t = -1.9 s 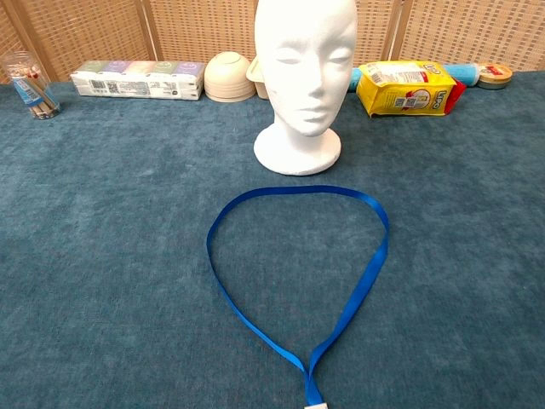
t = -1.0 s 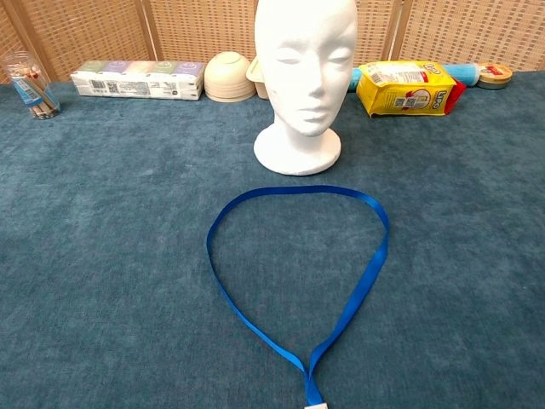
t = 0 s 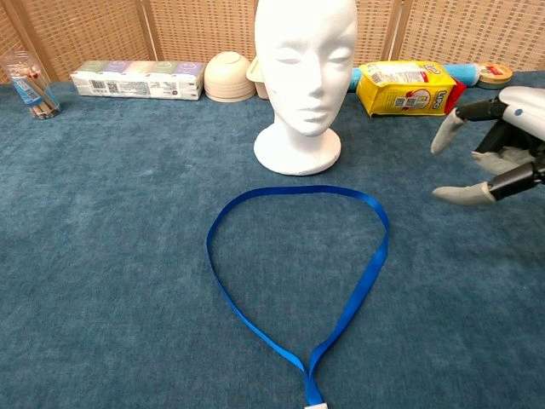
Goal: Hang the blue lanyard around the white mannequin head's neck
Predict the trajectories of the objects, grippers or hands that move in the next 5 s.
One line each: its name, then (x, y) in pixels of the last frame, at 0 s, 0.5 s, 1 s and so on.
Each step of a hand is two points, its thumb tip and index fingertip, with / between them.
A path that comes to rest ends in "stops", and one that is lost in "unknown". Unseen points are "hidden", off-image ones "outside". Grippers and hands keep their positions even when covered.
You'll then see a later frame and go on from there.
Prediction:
right robot hand: (435, 193)/(434, 152) (409, 198)/(417, 162) (385, 205)/(399, 173) (368, 217)/(386, 187) (361, 222)/(380, 195) (362, 222)/(380, 199) (373, 218)/(383, 201) (378, 212)/(385, 204) (378, 209)/(383, 206) stops

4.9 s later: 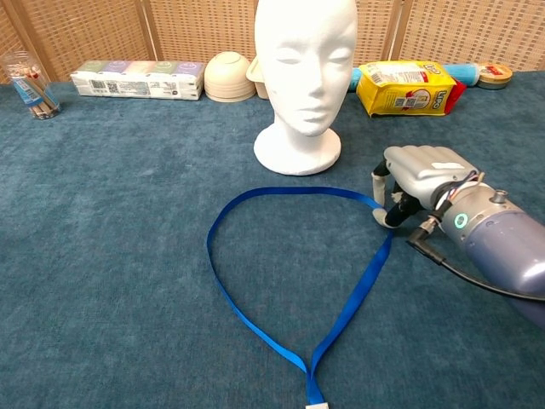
left robot hand: outside outside outside outside outside (65, 180)/(76, 140) (128, 189)/(137, 150) (170, 200)/(175, 162) (201, 206)/(202, 170) (225, 220)/(222, 185) (228, 223)/(222, 192)
right robot hand: (375, 210)/(380, 206) (374, 207)/(378, 204) (372, 203)/(377, 200) (370, 200)/(376, 198) (369, 204)/(374, 201) (369, 207)/(372, 203) (369, 210)/(371, 206) (369, 213)/(371, 209) (372, 214)/(373, 210) (377, 215)/(377, 210) (378, 217)/(378, 213)

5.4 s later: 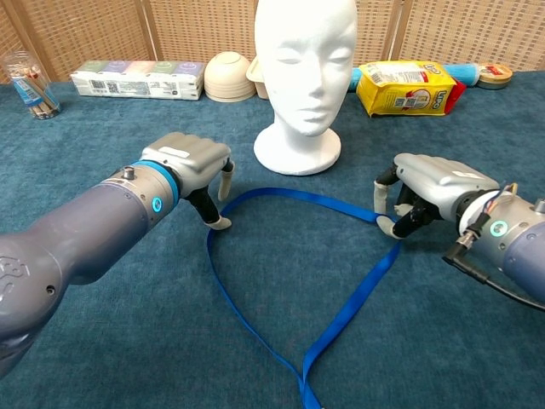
blue lanyard with badge: (310, 288) (311, 289) (311, 290) (311, 290) (308, 288) (302, 283) (293, 272) (289, 254) (296, 208) (296, 133) (297, 112)
left robot hand: (229, 223)/(221, 199) (227, 218)/(214, 209) (227, 217)/(212, 210) (227, 216)/(211, 210) (222, 208)/(207, 202) (213, 190)/(199, 187) (202, 164)/(185, 164) (203, 122)/(181, 123) (209, 56)/(184, 56) outside outside
right robot hand: (379, 218)/(380, 214) (381, 220)/(381, 216) (381, 222)/(382, 217) (384, 222)/(385, 217) (384, 219)/(385, 215) (385, 213)/(386, 209) (386, 190)/(387, 186) (381, 133)/(382, 127) (392, 64)/(393, 57) outside outside

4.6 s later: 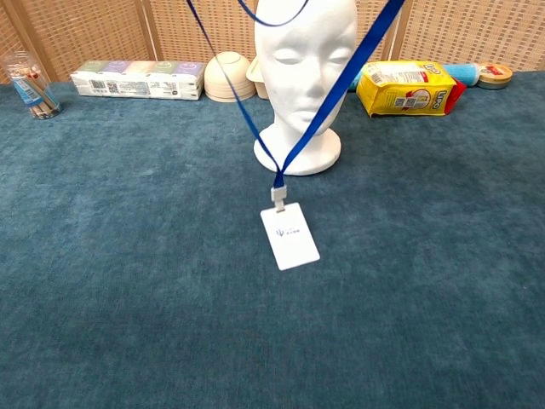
blue lanyard with badge: (295, 121) (299, 109) (311, 93) (317, 88) (311, 85) (308, 84) (308, 85) (308, 87) stops

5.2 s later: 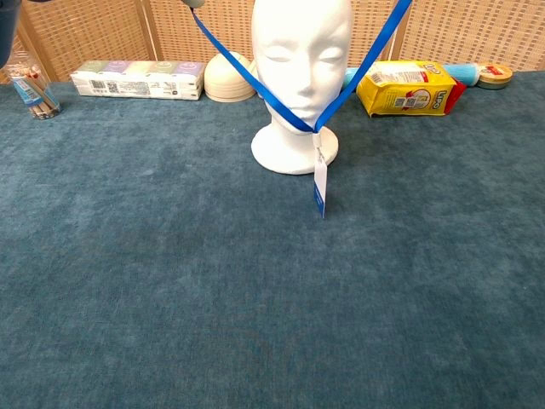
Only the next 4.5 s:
blue lanyard with badge: (306, 90) (311, 95) (324, 101) (315, 157) (309, 159) stops
left robot hand: (198, 3)/(191, 0) (204, 9)/(198, 1) (219, 6)/(211, 0) (226, 0)/(200, 0) outside outside outside outside outside outside

